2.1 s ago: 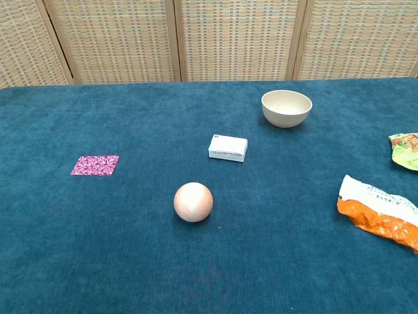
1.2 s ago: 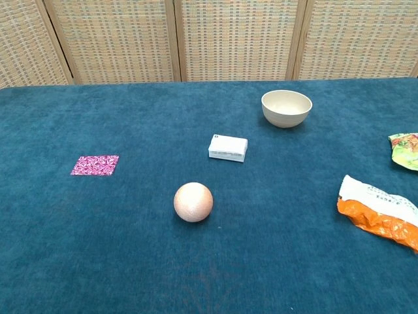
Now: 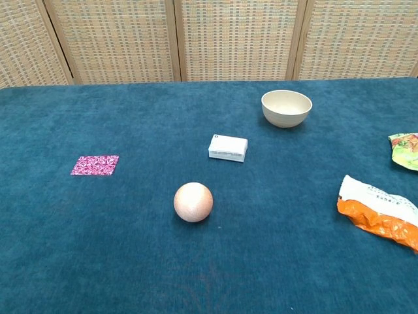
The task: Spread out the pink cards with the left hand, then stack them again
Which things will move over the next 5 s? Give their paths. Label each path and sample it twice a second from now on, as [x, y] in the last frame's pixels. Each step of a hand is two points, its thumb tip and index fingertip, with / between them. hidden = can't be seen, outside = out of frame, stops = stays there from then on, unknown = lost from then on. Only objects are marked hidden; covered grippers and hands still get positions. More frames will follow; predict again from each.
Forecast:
pink patterned card: [95, 166] [95, 166] [95, 166] [95, 166] [95, 166] [95, 166] [95, 165] [92, 165] [74, 166] [51, 166] [39, 166]
pink patterned card: [95, 166] [95, 166] [95, 166] [95, 166] [95, 166] [95, 166] [95, 166] [94, 166] [90, 166] [87, 166] [86, 167]
left robot hand: outside outside [0, 154]/[25, 125] [21, 167]/[56, 143] [47, 176]/[79, 156] [71, 178]/[97, 159] [80, 183]/[104, 165] [74, 186]/[98, 166] [50, 188]/[78, 168] [23, 187]/[51, 167] [20, 179]/[49, 159]

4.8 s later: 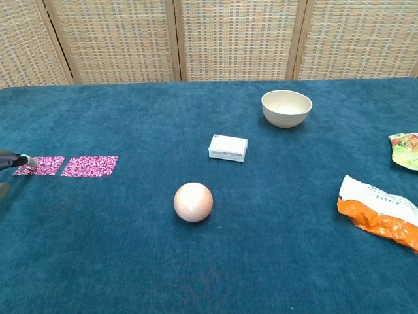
pink patterned card: [86, 167] [86, 167] [86, 167] [86, 167] [80, 168] [73, 182] [68, 199] [67, 202] stops
left robot hand: [7, 184]/[36, 166] [41, 170]/[69, 150] [72, 178]/[97, 158] [69, 180]/[93, 162] [62, 189]/[88, 168] [50, 204]/[80, 182] [38, 218]/[74, 195] [50, 183]/[80, 143] [65, 159]/[86, 116] [77, 163]/[93, 127] [82, 174]/[97, 143]

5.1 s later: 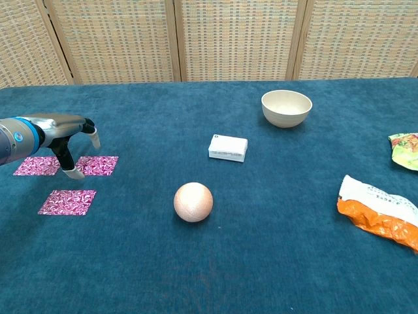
pink patterned card: [95, 166] [95, 166] [95, 166] [95, 166] [95, 166] [95, 166] [93, 166] [92, 164] [77, 154] [50, 144] [23, 149]
left robot hand: [83, 177]/[98, 147] [82, 174]/[95, 147] [80, 174]/[92, 150] [81, 177]/[93, 154] [80, 177]/[90, 155] [80, 177]/[90, 156] [78, 176]/[88, 156] [77, 172]/[86, 154] [62, 160]/[67, 145] [35, 151]/[38, 137] [6, 159]/[10, 141]

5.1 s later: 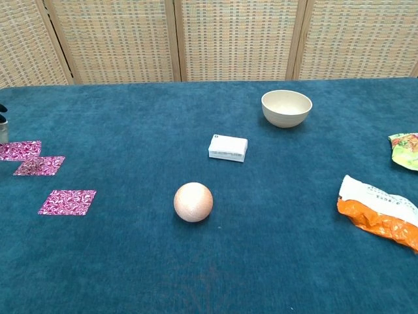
pink patterned card: [18, 151] [18, 154] [26, 157] [30, 161] [33, 166] stops
left robot hand: [0, 161]/[4, 143] [0, 164]/[6, 145] [8, 167]/[17, 145] [12, 169]/[22, 145] [23, 172]/[36, 144] [39, 185]/[57, 154] [43, 206]/[64, 170] [45, 213]/[66, 178] [48, 215]/[67, 181] [51, 216]/[69, 184] [52, 217]/[70, 187]

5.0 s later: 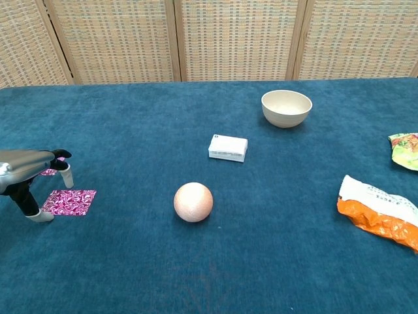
pink patterned card: [67, 202] [67, 205] [65, 204] [55, 185] [37, 166] [23, 157] [25, 160] [34, 165] stops
left robot hand: [52, 217]/[70, 187] [53, 219]/[69, 191] [52, 218]/[67, 191] [43, 198]/[56, 173] [27, 179]/[38, 155] [13, 169]/[22, 147] [12, 168]/[22, 146] [14, 169]/[26, 143] [12, 166]/[28, 130] [14, 162]/[35, 112] outside

